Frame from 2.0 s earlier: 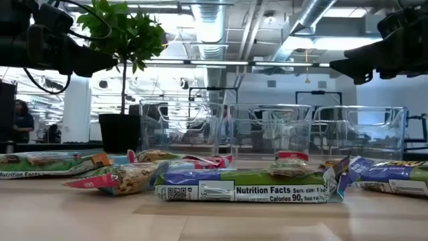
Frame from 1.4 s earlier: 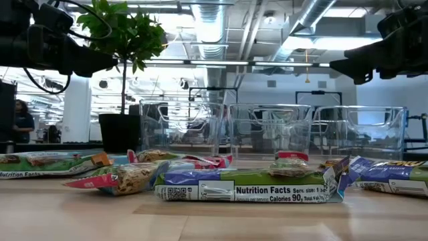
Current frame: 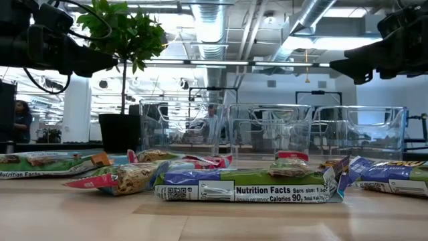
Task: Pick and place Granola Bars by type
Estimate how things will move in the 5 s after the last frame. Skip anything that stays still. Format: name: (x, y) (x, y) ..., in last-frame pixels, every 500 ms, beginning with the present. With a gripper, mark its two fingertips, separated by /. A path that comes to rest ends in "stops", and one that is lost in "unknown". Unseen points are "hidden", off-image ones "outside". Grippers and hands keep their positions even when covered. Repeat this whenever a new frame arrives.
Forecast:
robot's left gripper: (118, 65)/(113, 62) (118, 65)/(113, 62) (118, 65)/(113, 62) (118, 65)/(113, 62) (118, 65)/(113, 62) (118, 65)/(113, 62) (119, 59)/(114, 54) (120, 60)/(117, 53) (119, 62)/(120, 57) (119, 52)/(119, 49) (114, 32)/(107, 26)
robot's right gripper: (343, 57)/(330, 66) (343, 57)/(330, 66) (343, 56)/(330, 66) (343, 57)/(330, 66) (343, 57)/(330, 66) (343, 57)/(330, 66) (343, 56)/(330, 66) (343, 51)/(330, 61) (344, 25)/(331, 41) (335, 31)/(328, 48) outside/(326, 14)

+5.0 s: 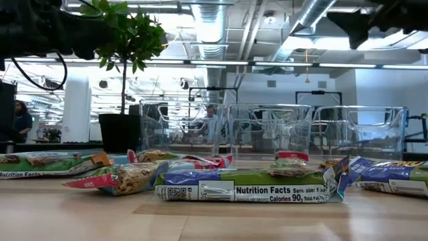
red and green granola bar: hidden hidden hidden hidden hidden hidden hidden hidden hidden (408, 85) (385, 85)
robot's left gripper: (114, 32)/(107, 26) (106, 27)/(92, 21) (105, 22)/(92, 18) (105, 19)/(92, 15) (105, 20)/(92, 16) (105, 23)/(93, 18) stops
robot's right gripper: outside/(326, 14) (292, 36)/(293, 50) (351, 83)/(361, 85) outside outside outside outside outside outside outside (384, 66)/(388, 68)

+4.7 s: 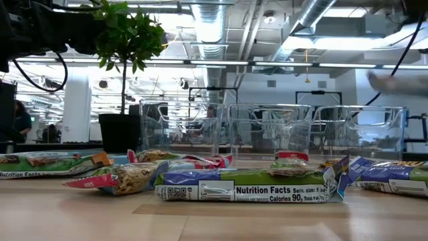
red and green granola bar: (408, 85) (370, 84) (333, 83) (326, 109) (331, 137) (332, 145) (333, 148) stops
robot's left gripper: (107, 25)/(95, 20) (108, 26)/(97, 21) (111, 29)/(101, 24) (111, 31)/(102, 26) (111, 31)/(102, 26) (111, 31)/(102, 26) (111, 31)/(102, 26) (111, 32)/(102, 26) (111, 32)/(102, 26) (111, 31)/(102, 25) (113, 33)/(105, 28)
robot's right gripper: outside (363, 65)/(368, 65) (333, 78)/(339, 76) (319, 113)/(324, 112) (319, 137)/(324, 136) (315, 149)/(321, 149) (310, 148)/(321, 148) (310, 113)/(322, 116) (317, 62)/(320, 69) (319, 86)/(311, 91) (298, 108)/(283, 105)

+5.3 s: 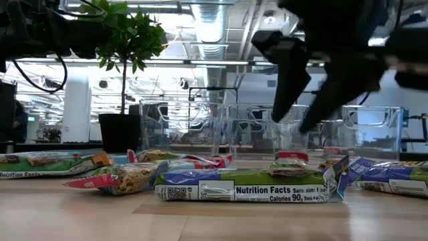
red and green granola bar: (291, 162) (291, 162) (291, 162) (285, 164) (279, 165) (285, 161) (285, 137) (288, 166) (288, 168) (288, 168) (289, 162)
robot's right gripper: (300, 132)/(278, 123) (309, 142)/(275, 126) (304, 153)/(268, 135) (307, 174)/(271, 157) (298, 163)/(279, 155) (297, 163)/(286, 161) (291, 122)/(290, 123) (294, 122)/(284, 132) (311, 139)/(289, 143) (314, 182)/(288, 169) (301, 167)/(290, 161)

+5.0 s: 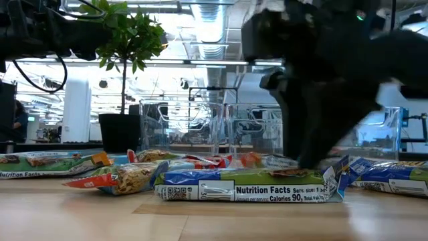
red and green granola bar: (289, 162) (291, 165) (291, 165) (291, 165) (291, 164) (294, 163) (297, 125) (311, 81) (334, 31) (348, 16) (348, 52)
robot's right gripper: (301, 167)/(290, 161) (289, 127)/(286, 127) (296, 146)/(275, 140) (312, 179)/(290, 165) (303, 175)/(295, 169) (306, 169)/(300, 166) (302, 128)/(298, 126) (295, 74)/(294, 76) outside (339, 6)/(340, 8) (347, 51)/(349, 52)

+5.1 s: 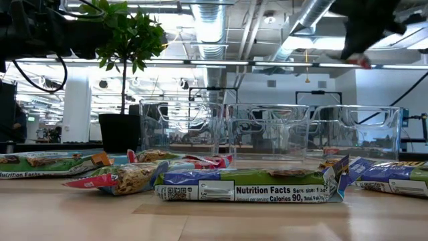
red and green granola bar: (348, 60) (329, 98) (329, 147) stops
robot's left gripper: (114, 35)/(106, 29) (115, 36)/(108, 31) (115, 37)/(108, 32) (112, 39)/(101, 34) (98, 29)/(78, 21) (133, 52)/(120, 45) (141, 92)/(130, 85) (72, 132)/(59, 129) (49, 138)/(41, 138) (39, 158)/(28, 159) (38, 161)/(24, 163)
robot's right gripper: (344, 59)/(347, 60) (325, 98)/(328, 98) (321, 124)/(327, 124) (312, 93)/(320, 96) (337, 12)/(329, 22) outside (325, 31)/(319, 30) (324, 41)/(320, 38) stops

